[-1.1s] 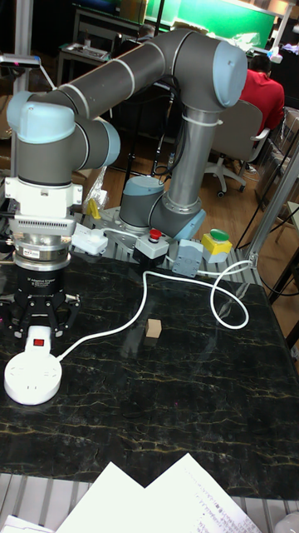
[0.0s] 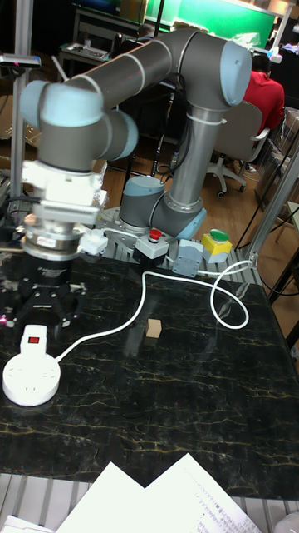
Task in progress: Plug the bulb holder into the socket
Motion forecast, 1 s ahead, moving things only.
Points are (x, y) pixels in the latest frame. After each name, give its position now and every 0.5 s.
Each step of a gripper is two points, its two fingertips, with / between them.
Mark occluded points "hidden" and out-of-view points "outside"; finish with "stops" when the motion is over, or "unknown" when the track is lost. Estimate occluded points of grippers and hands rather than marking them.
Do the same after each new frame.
black robot gripper: (10, 336)/(57, 338) (52, 334)/(72, 335) (77, 332)/(81, 333)

